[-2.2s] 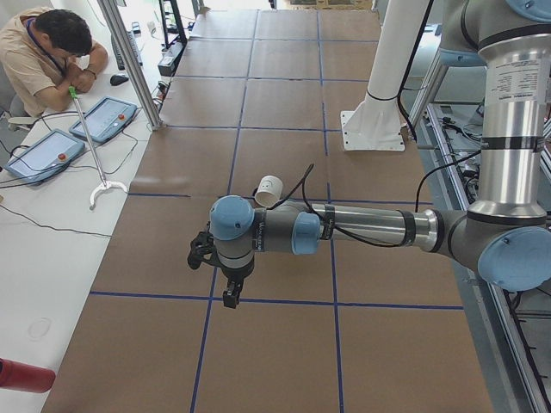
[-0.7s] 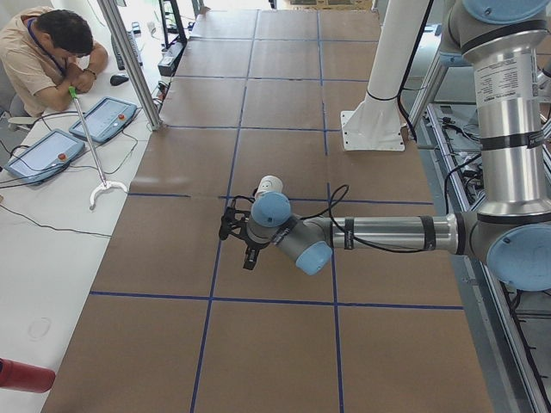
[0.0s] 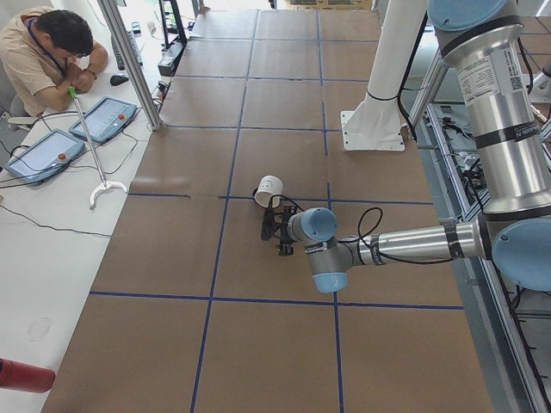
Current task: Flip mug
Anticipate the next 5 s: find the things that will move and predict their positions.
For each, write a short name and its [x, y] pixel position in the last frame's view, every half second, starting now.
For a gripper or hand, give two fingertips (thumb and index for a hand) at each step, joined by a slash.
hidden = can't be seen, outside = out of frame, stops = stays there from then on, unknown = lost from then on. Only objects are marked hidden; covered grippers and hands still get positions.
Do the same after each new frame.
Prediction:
white mug with black handle: [268, 191] [268, 191] [268, 191] [268, 191] [268, 189] [267, 184] [266, 172] [261, 154] [257, 135] [255, 122] [259, 122]
robot gripper: [283, 256]/[287, 250] [275, 217]/[277, 211] [270, 202]/[271, 195] [267, 199]/[268, 193] [266, 195]/[267, 190] [266, 187]/[267, 184] [265, 173]/[266, 170] [260, 152]/[261, 150] [255, 131]/[256, 129] [252, 116]/[254, 114] [255, 115]/[258, 113]

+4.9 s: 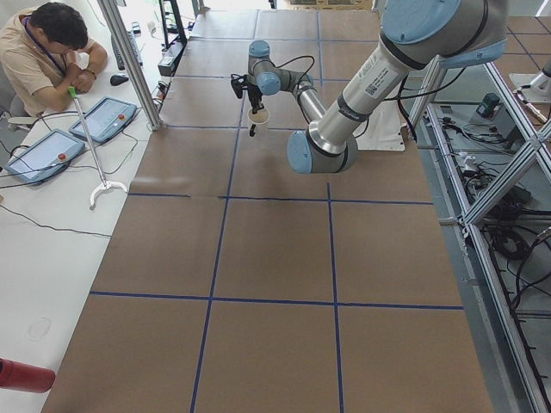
white mug with black handle: [258, 122] [264, 123] [269, 123] [273, 124] hidden hidden hidden [273, 124] stops
robot gripper: [255, 114]/[257, 114] [258, 115]/[260, 113] [261, 116]/[262, 112] [253, 131]/[255, 127] [225, 187]/[228, 183] [227, 240]/[230, 235] [228, 293]/[232, 288] [230, 322]/[234, 317] stops
hand on the left: [66, 56]/[72, 51] [66, 56]/[72, 50] [66, 55]/[72, 49] [66, 55]/[72, 49] [65, 54]/[71, 47] [64, 51]/[70, 43] [63, 48]/[69, 39] [65, 50]/[71, 42] [70, 59]/[76, 54] [74, 68]/[82, 66] [76, 71]/[84, 70]

